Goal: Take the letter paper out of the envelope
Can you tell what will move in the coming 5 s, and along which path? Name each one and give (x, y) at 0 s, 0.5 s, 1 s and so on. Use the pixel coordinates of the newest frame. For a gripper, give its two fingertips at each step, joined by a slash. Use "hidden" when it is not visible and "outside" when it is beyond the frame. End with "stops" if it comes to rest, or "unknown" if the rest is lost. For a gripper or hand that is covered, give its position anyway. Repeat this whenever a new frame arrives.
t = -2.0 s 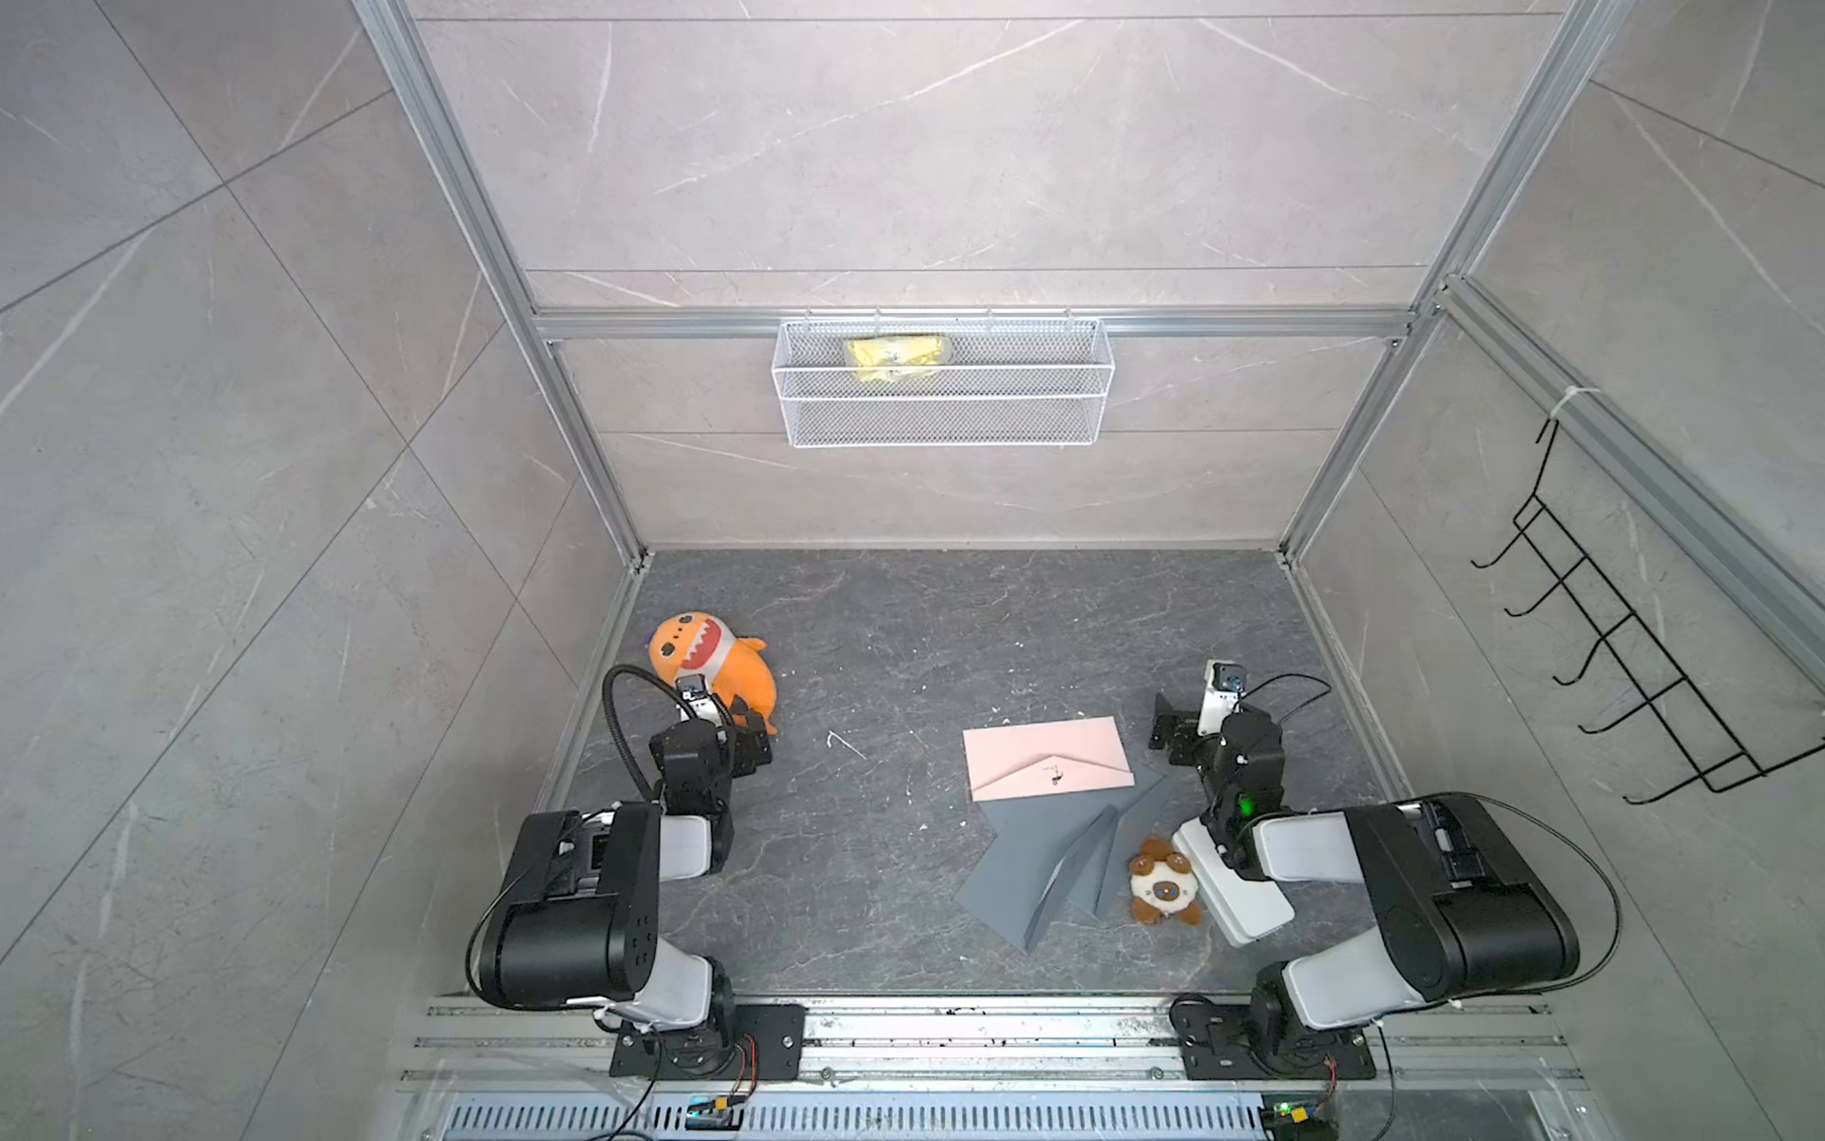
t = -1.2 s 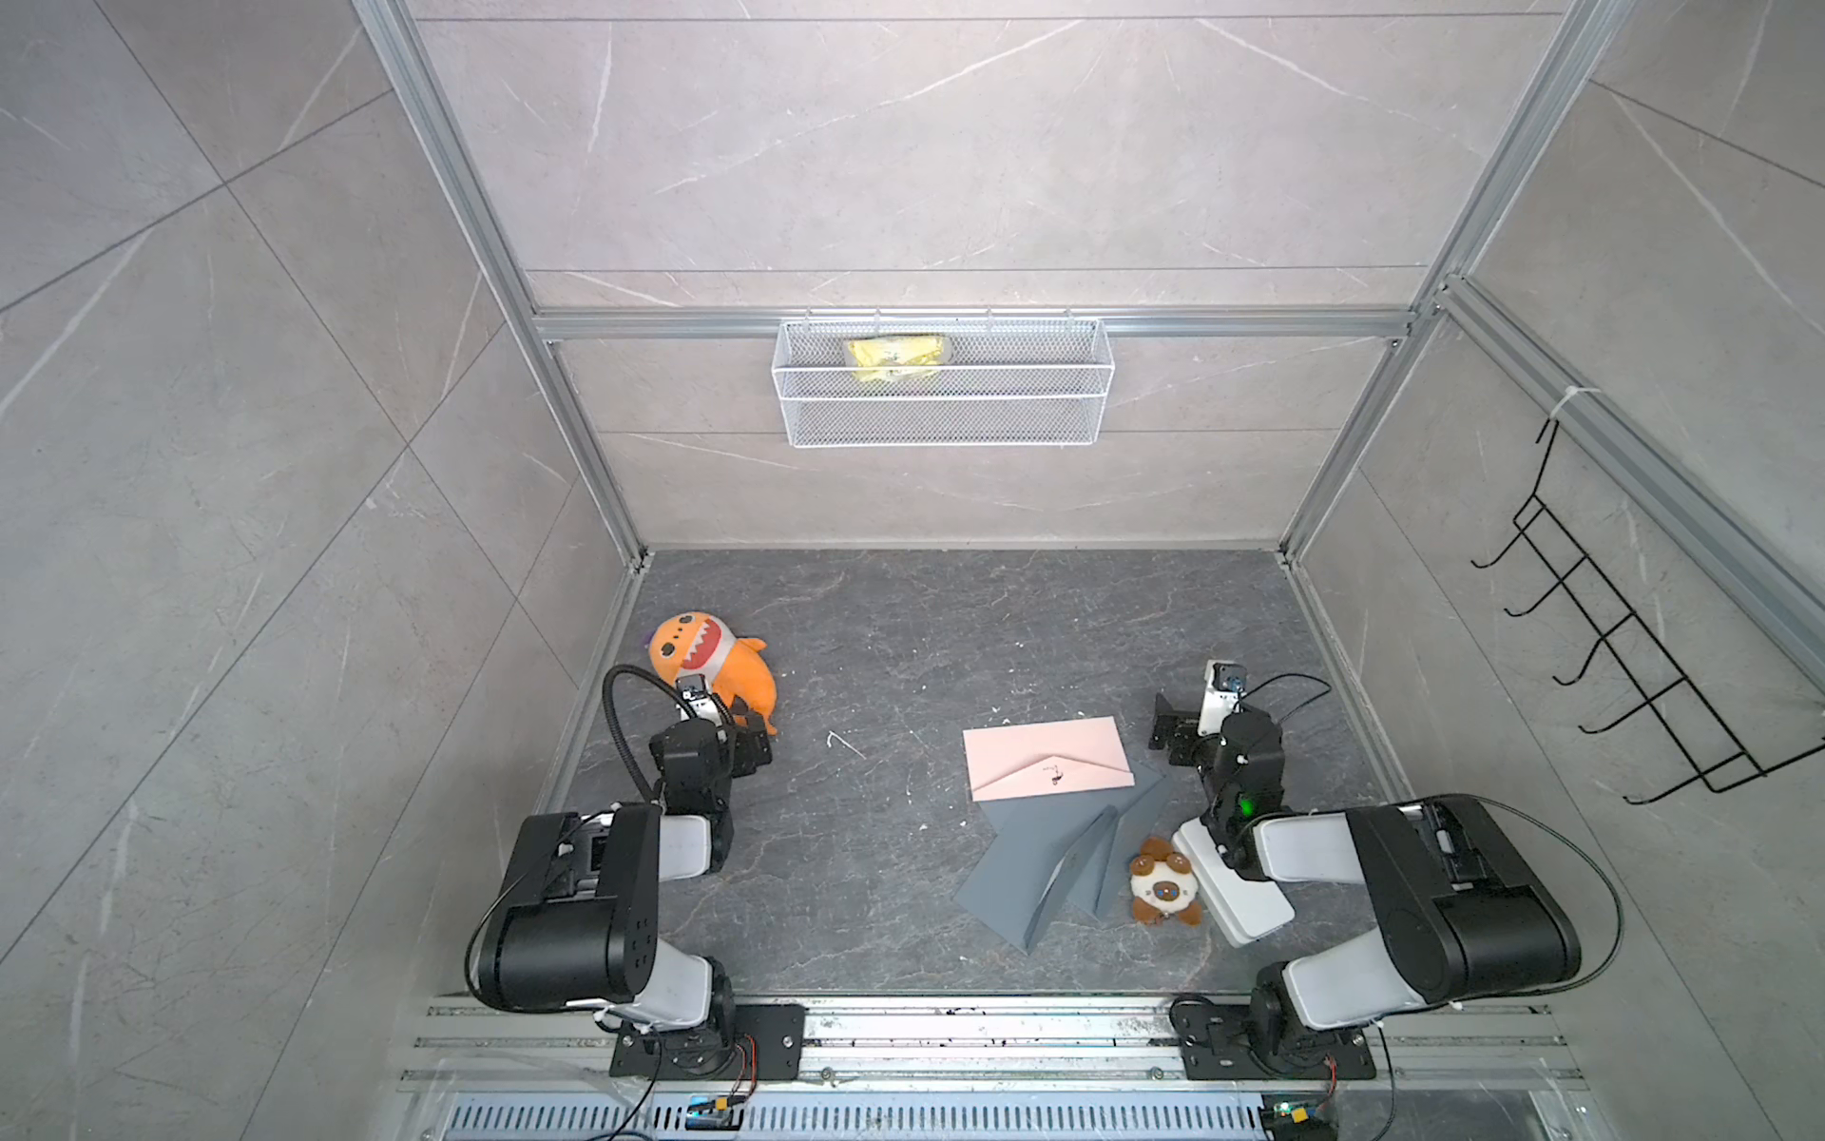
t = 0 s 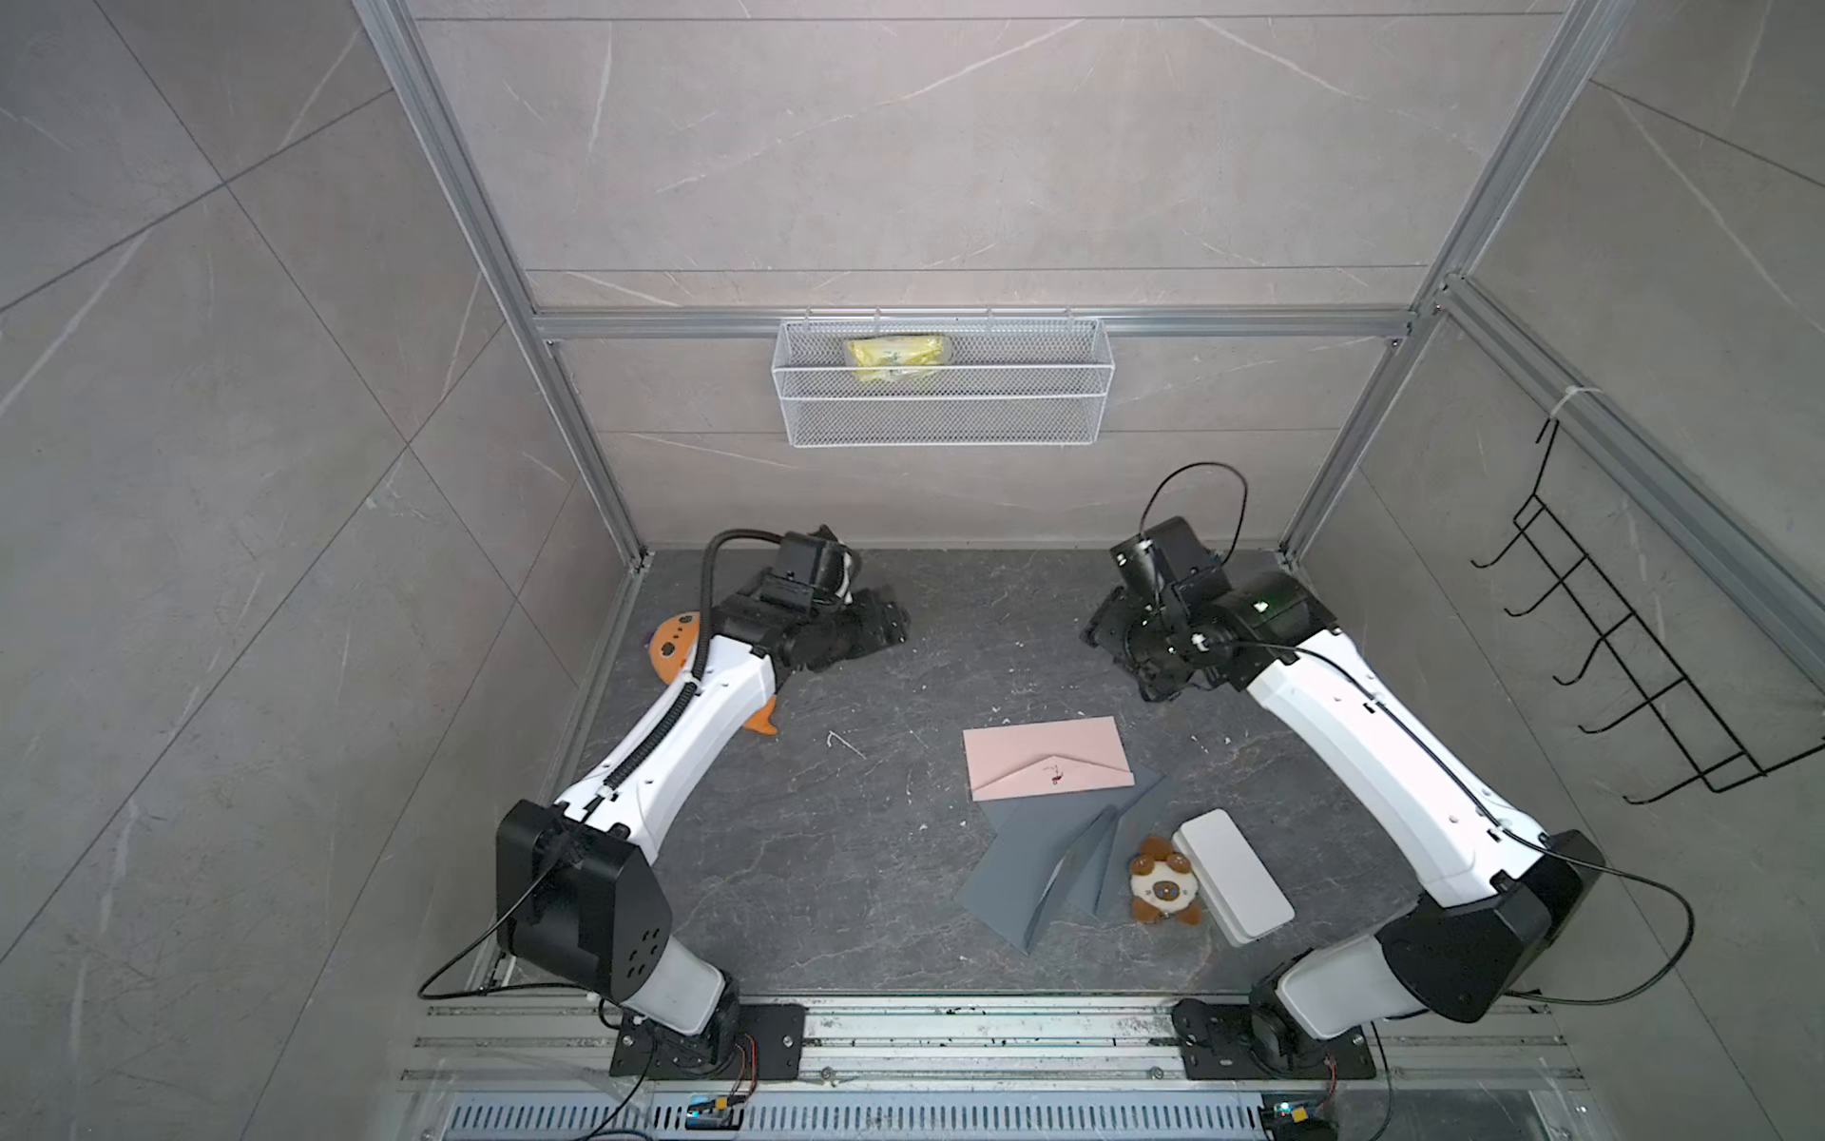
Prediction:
pink envelope: (1046, 759) (1046, 759) (1046, 759) (1046, 760) (1044, 759) (1030, 729) (1013, 620) (996, 575) (965, 567) (959, 548) (953, 541)
robot's left gripper: (853, 642)/(908, 621) (888, 774)/(941, 758) (900, 778)/(946, 762) (915, 774)/(959, 756) (922, 774)/(965, 755) (929, 750)/(979, 729) (929, 646)/(980, 625) (938, 596)/(978, 573) (911, 576)/(932, 556) (921, 564)/(932, 548) (940, 552)/(941, 551)
robot's right gripper: (1093, 632)/(1140, 668) (1053, 730)/(1092, 774) (1040, 753)/(1069, 797) (1041, 767)/(1060, 797) (1044, 779)/(1051, 789) (1054, 740)/(1056, 742) (1039, 608)/(1042, 609) (1039, 585)/(1041, 585) (1007, 575)/(1008, 576) (1002, 547)/(1002, 548) (996, 546)/(996, 547)

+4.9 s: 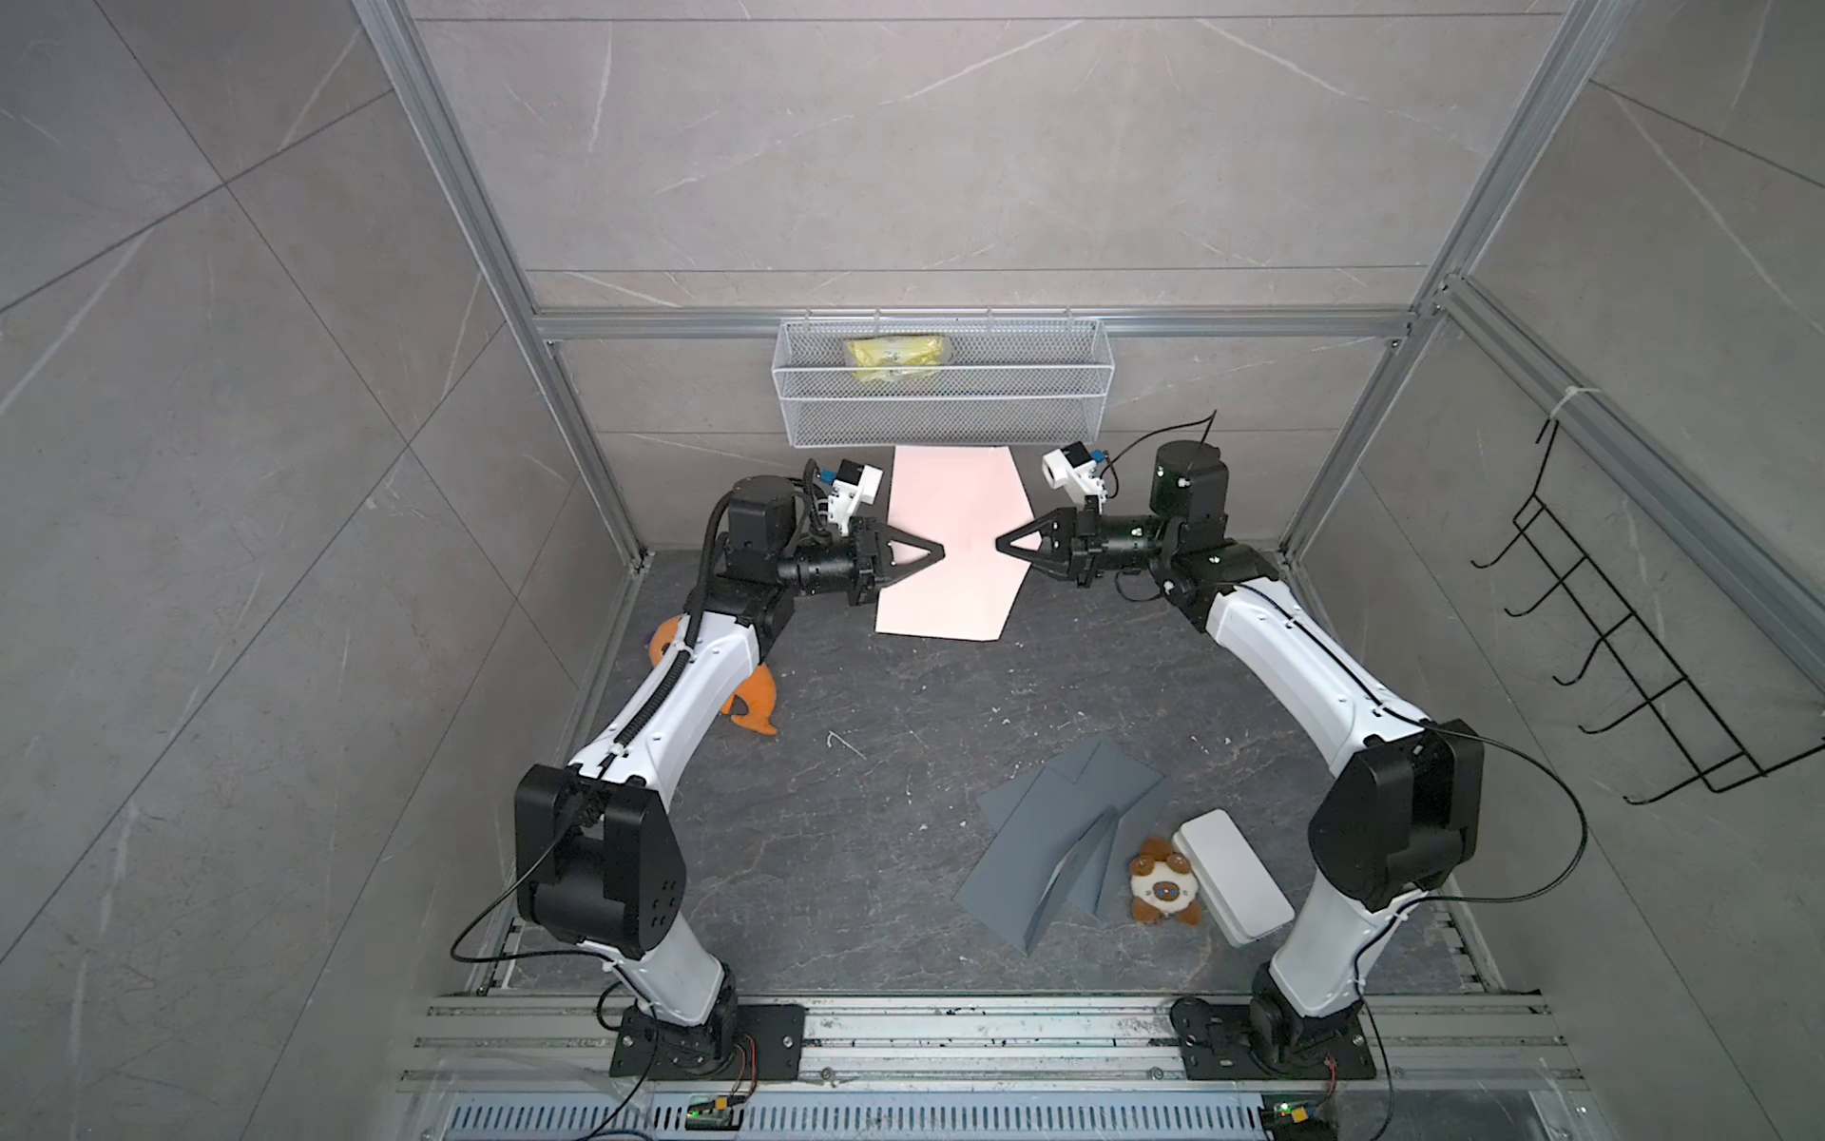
pink envelope: (952, 542) (957, 531) (960, 523) (963, 522) (964, 522) (993, 532) (1022, 534) (1005, 538) (990, 537) (984, 541) (986, 553)
robot's left gripper: (939, 556)/(942, 552) (947, 536)/(948, 535) (954, 531)/(954, 529) (953, 530)/(954, 528) (953, 529)/(953, 527) (919, 564)/(942, 530) (930, 541)/(952, 518) (997, 532)/(1009, 520) (1000, 528)/(1010, 519) (998, 534)/(1006, 528) (991, 549)/(1000, 543)
robot's right gripper: (997, 545)/(997, 547) (997, 555)/(1001, 571) (990, 561)/(993, 581) (980, 564)/(979, 583) (977, 563)/(976, 571) (994, 577)/(995, 578) (1031, 587)/(1033, 586) (1015, 592)/(1018, 591) (1006, 587)/(1008, 586) (992, 588)/(995, 587) (995, 603)/(998, 602)

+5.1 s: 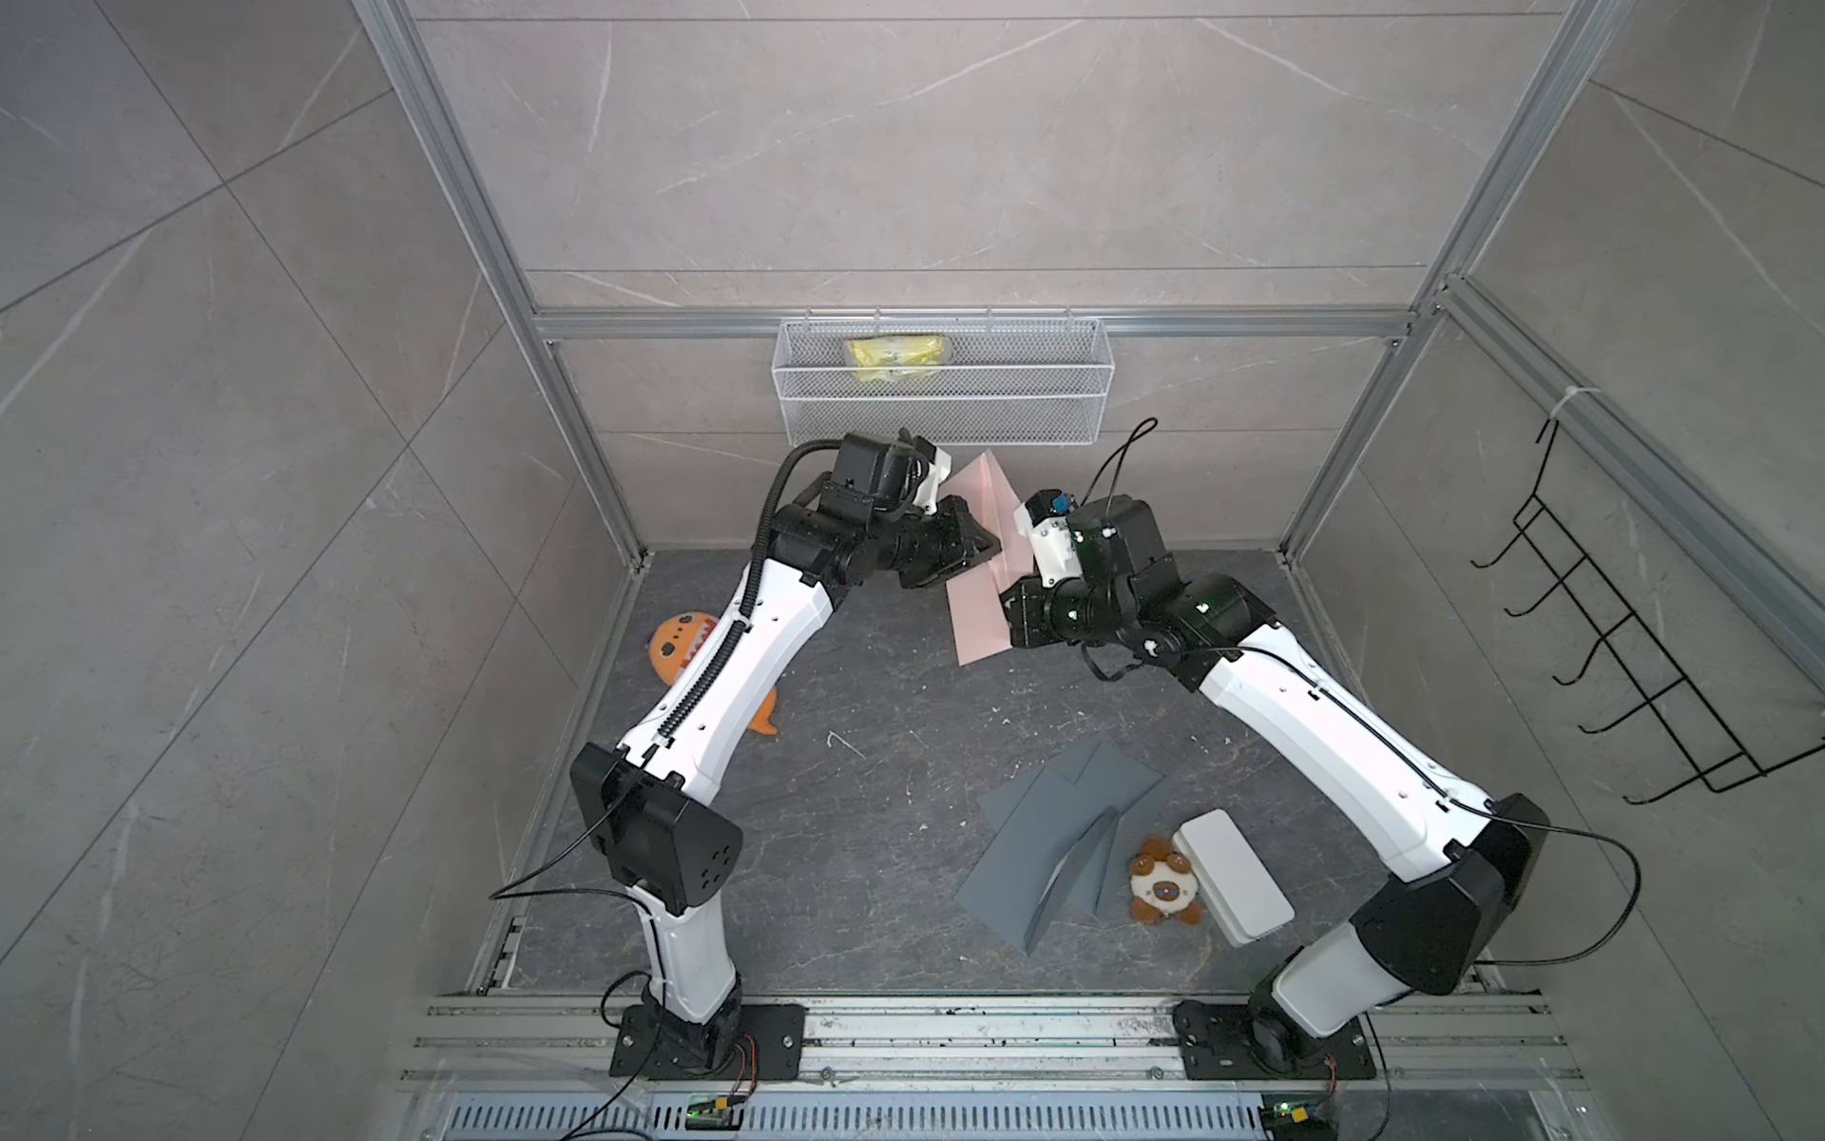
pink envelope: (987, 556) (979, 561) (975, 569) (972, 579) hidden hidden (960, 597) (955, 605) (994, 615) (1141, 620) (1220, 684)
white letter paper: hidden hidden hidden hidden hidden hidden hidden hidden (965, 537) (987, 557) (1000, 596)
robot's left gripper: (988, 550)/(998, 545) (973, 552)/(985, 547) (954, 558)/(973, 551) (944, 560)/(965, 552) (943, 559)/(949, 556) (939, 559)/(942, 558) (935, 549)/(937, 548) (937, 543)/(939, 541) (944, 515)/(947, 514) (970, 548)/(972, 546) (985, 578)/(987, 576)
robot's right gripper: (997, 604)/(1000, 603) (997, 609)/(1001, 608) (995, 612)/(997, 611) (989, 614)/(992, 612) (973, 619)/(976, 617) (971, 617)/(974, 615) (980, 603)/(983, 602) (969, 627)/(972, 626) (1012, 636)/(1016, 635) (1151, 638)/(1153, 640) (1212, 692)/(1212, 695)

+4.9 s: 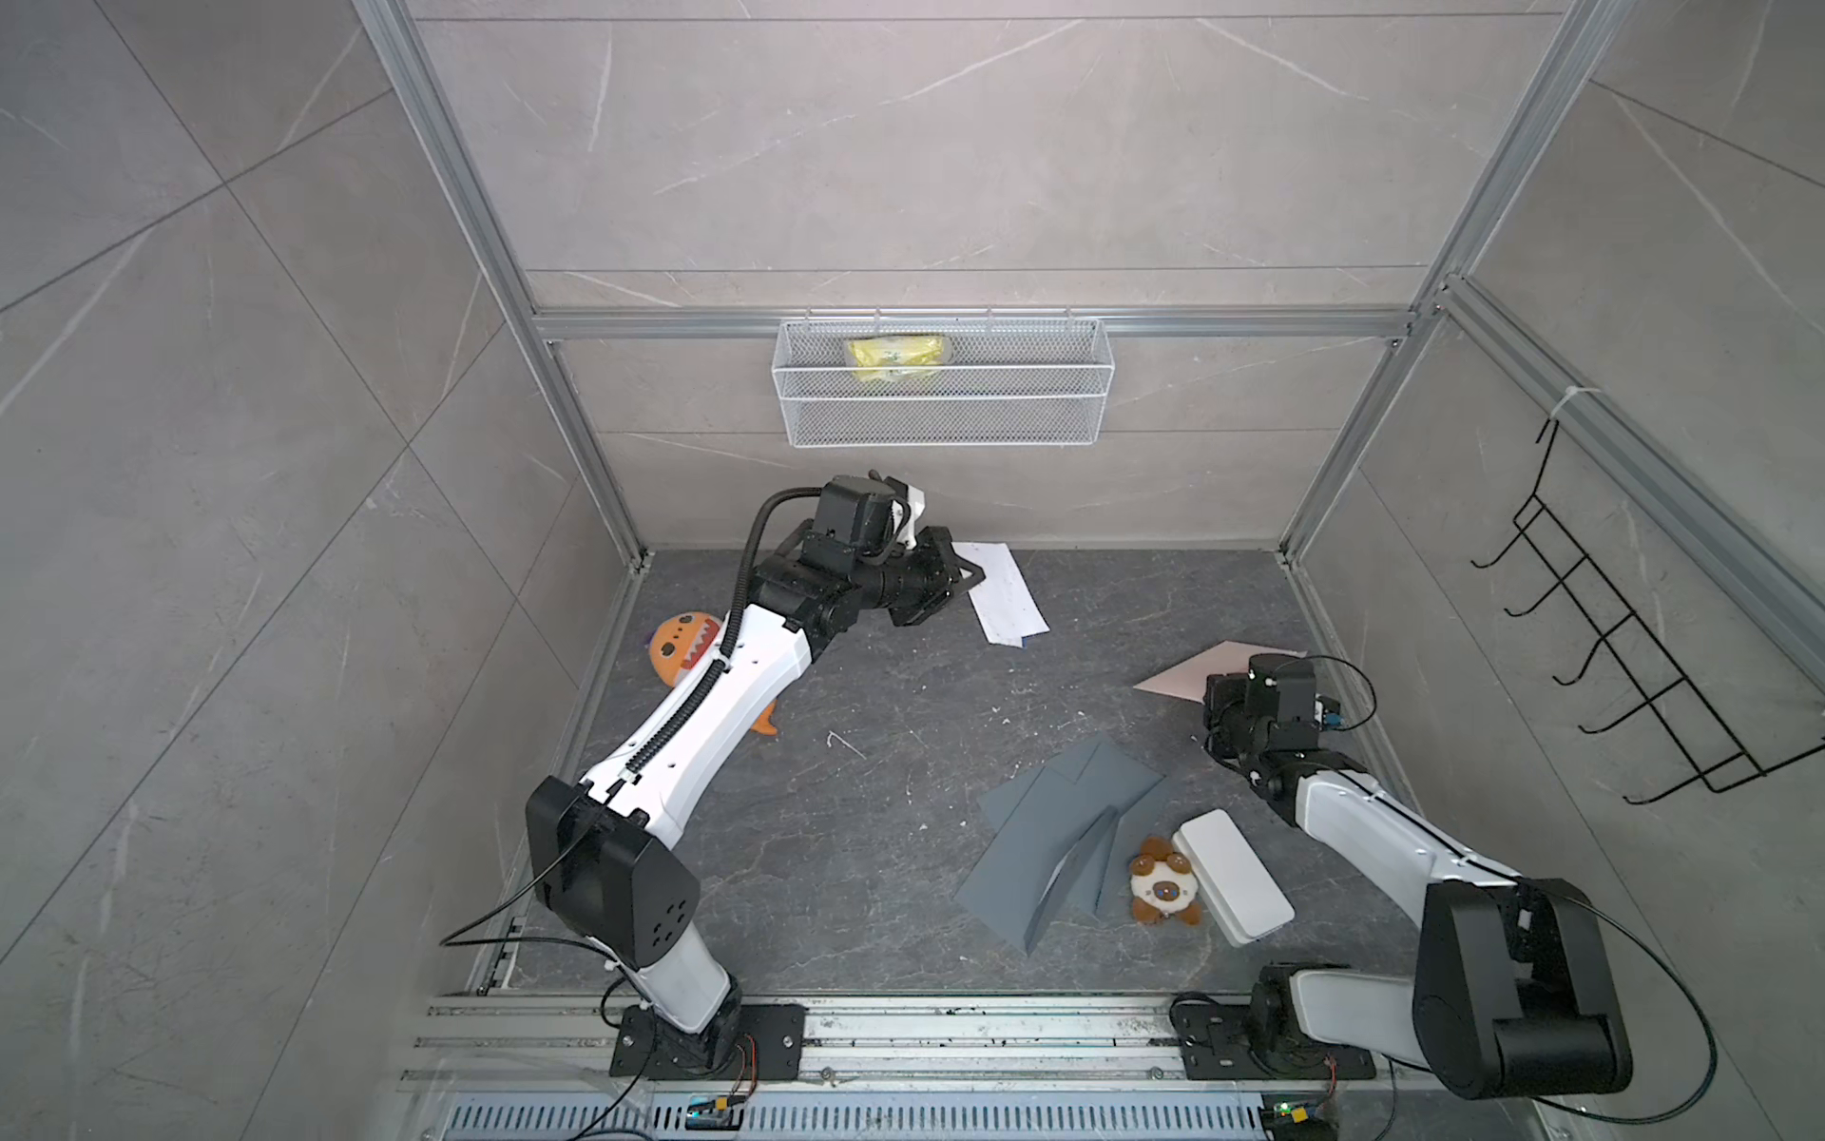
white letter paper: (998, 593) (1007, 602) (1007, 602) (1003, 585) (1001, 571) (1001, 570) (1003, 566) (1004, 567) (1004, 570) (1009, 578) (1014, 555)
robot's right gripper: (1213, 688)/(1213, 691) (1212, 719)/(1210, 726) (1211, 738)/(1204, 764) (1215, 710)/(1208, 753) (1140, 557)/(1148, 606) (1045, 548)/(1049, 581) (1042, 560)/(1050, 597) (1039, 563)/(1045, 595) (1020, 560)/(1024, 589) (1006, 558)/(1008, 585) (1005, 569)/(1006, 577)

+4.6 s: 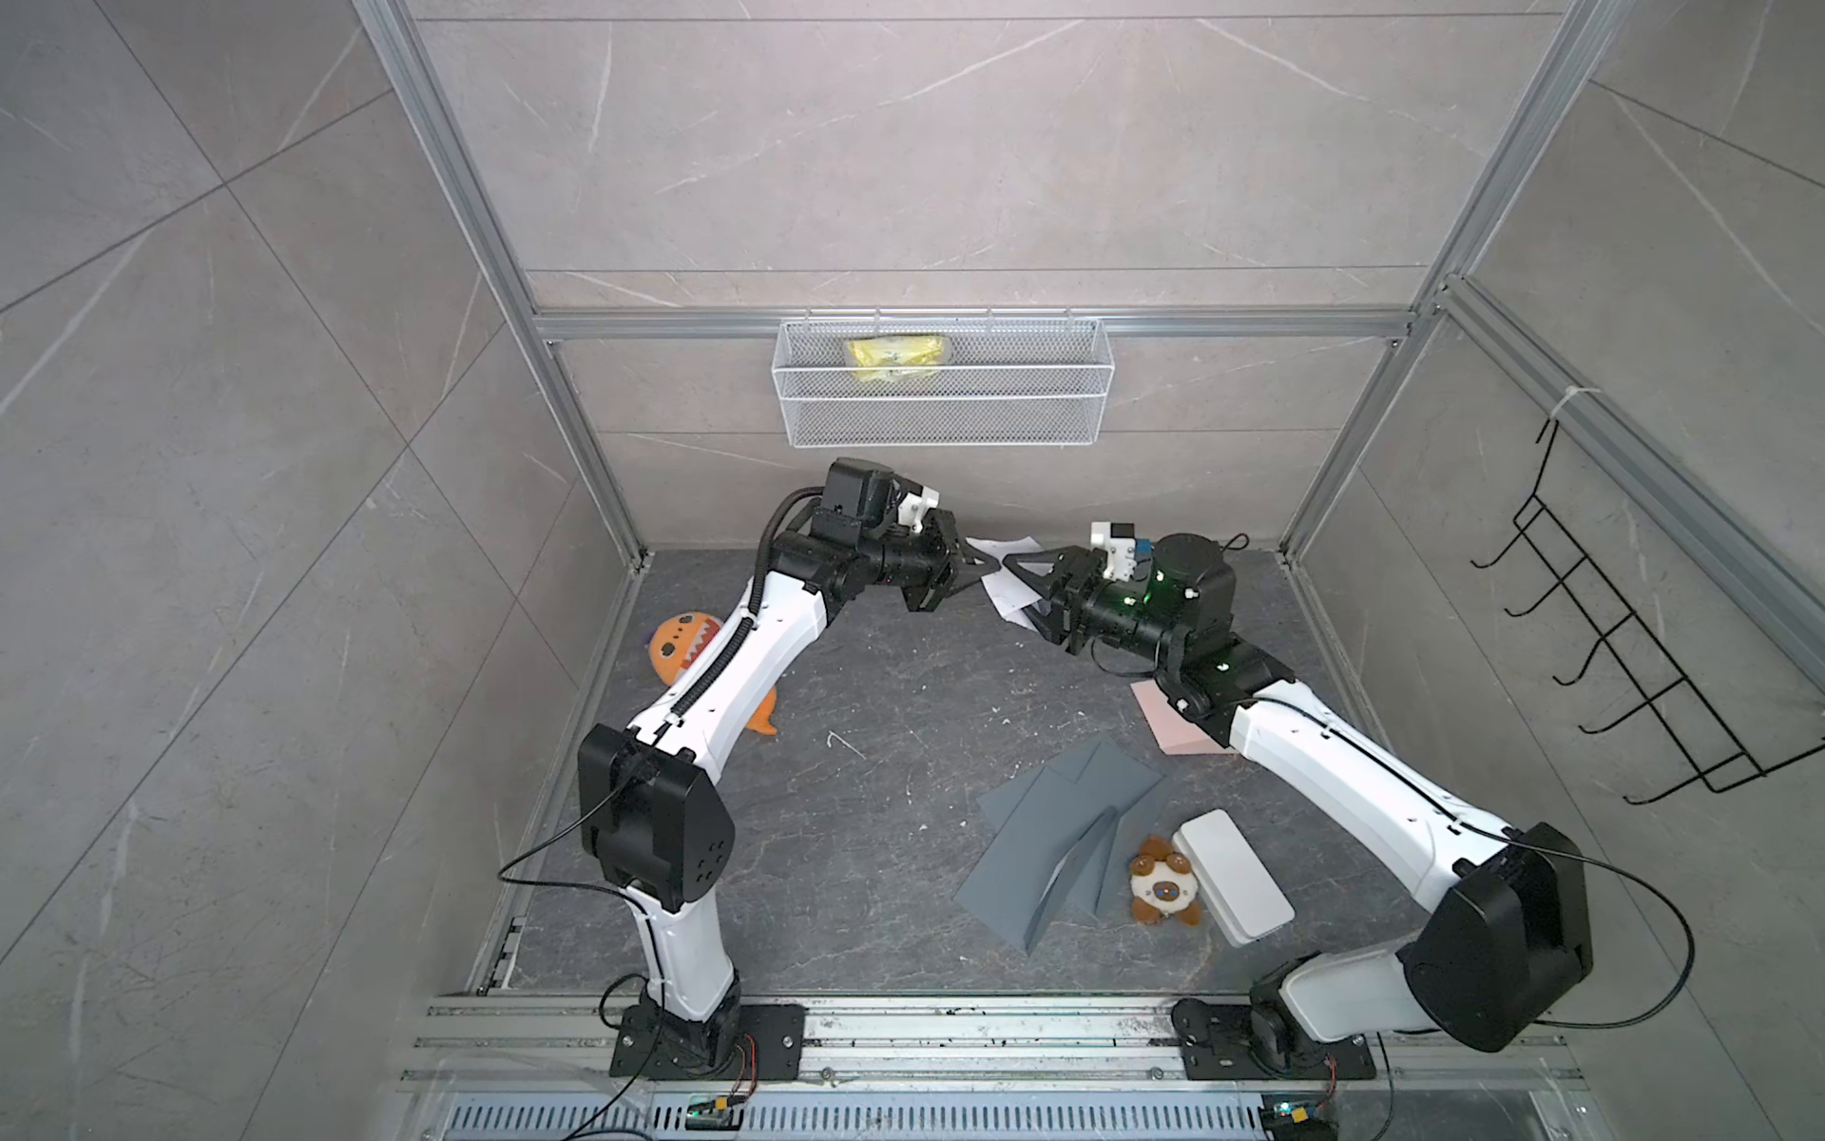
white letter paper: (1009, 579) (1015, 552) (1020, 525) (1000, 574) (977, 597) (972, 596) (972, 592) (972, 590) (969, 597) (937, 623) (809, 733)
robot's left gripper: (998, 567)/(1000, 565) (1002, 558)/(1004, 556) (941, 554)/(968, 524) (926, 531)/(939, 517) (950, 574)/(956, 562) (952, 586)/(957, 577) (961, 590)/(964, 586) (963, 597)/(970, 589) (966, 594)/(966, 593) (947, 594)/(948, 593) (792, 712)/(795, 712)
robot's right gripper: (1004, 559)/(1007, 585) (1006, 573)/(1006, 576) (1014, 533)/(1015, 535) (1002, 593)/(1004, 593) (978, 610)/(979, 610) (991, 590)/(993, 591) (991, 589)/(992, 589) (991, 587)/(992, 587) (990, 584)/(991, 584) (1028, 573)/(1050, 579) (1055, 608)/(1086, 608)

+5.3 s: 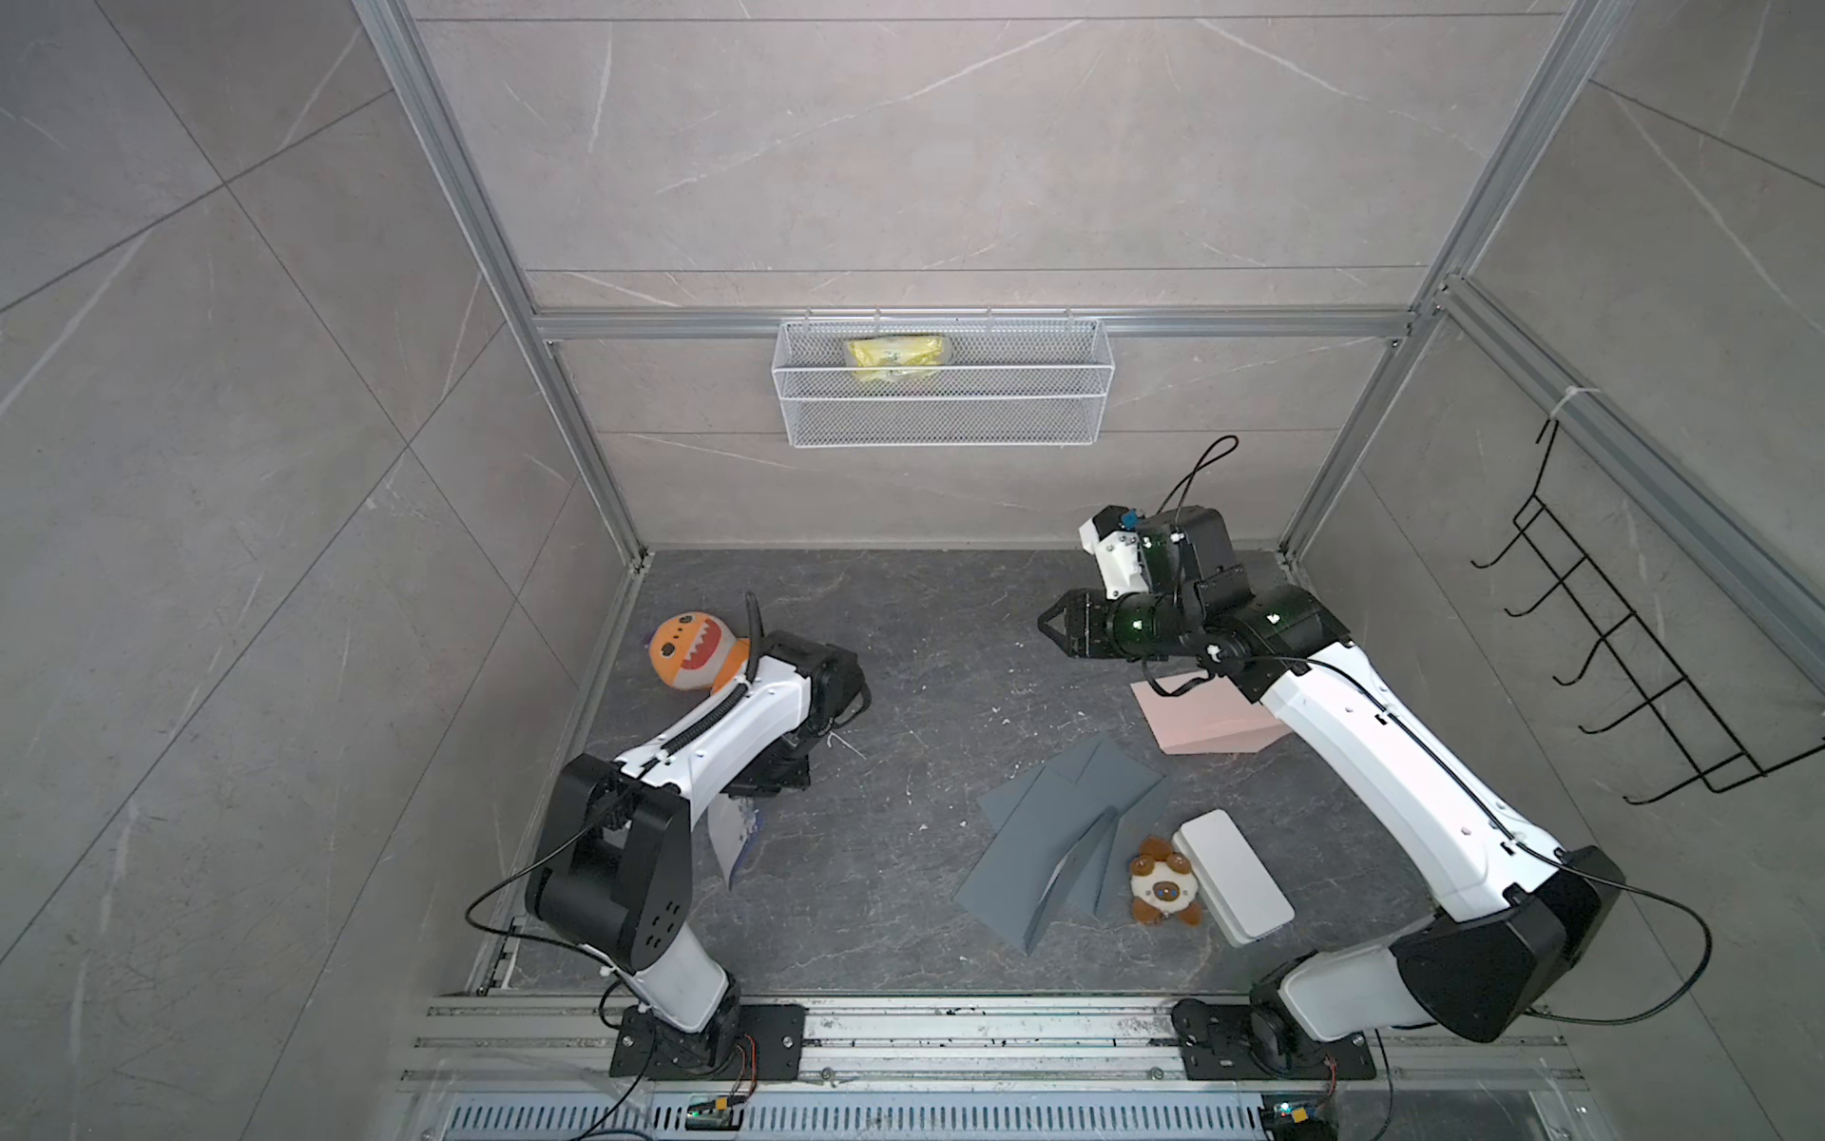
white letter paper: (739, 819) (743, 847) (748, 869) (750, 866) (744, 856) stops
robot's left gripper: (728, 794)/(731, 794) (743, 808)/(745, 809) (769, 852)/(771, 852) (776, 839)/(778, 839) (757, 821)/(760, 821) (743, 821)/(775, 830) (742, 818)/(799, 826) (839, 779)/(903, 767) (935, 818)/(979, 802) (914, 861)/(956, 847) (912, 867)/(952, 854)
robot's right gripper: (1039, 623)/(1069, 623) (1032, 629)/(1060, 630) (1032, 629)/(1060, 630) (1035, 634)/(1063, 635) (1049, 661)/(1078, 667) (1059, 690)/(1086, 703) (1084, 741)/(1118, 764) (1083, 809)/(1126, 841) (1056, 855)/(1101, 883) (1048, 874)/(1087, 896) (1053, 885)/(1076, 898)

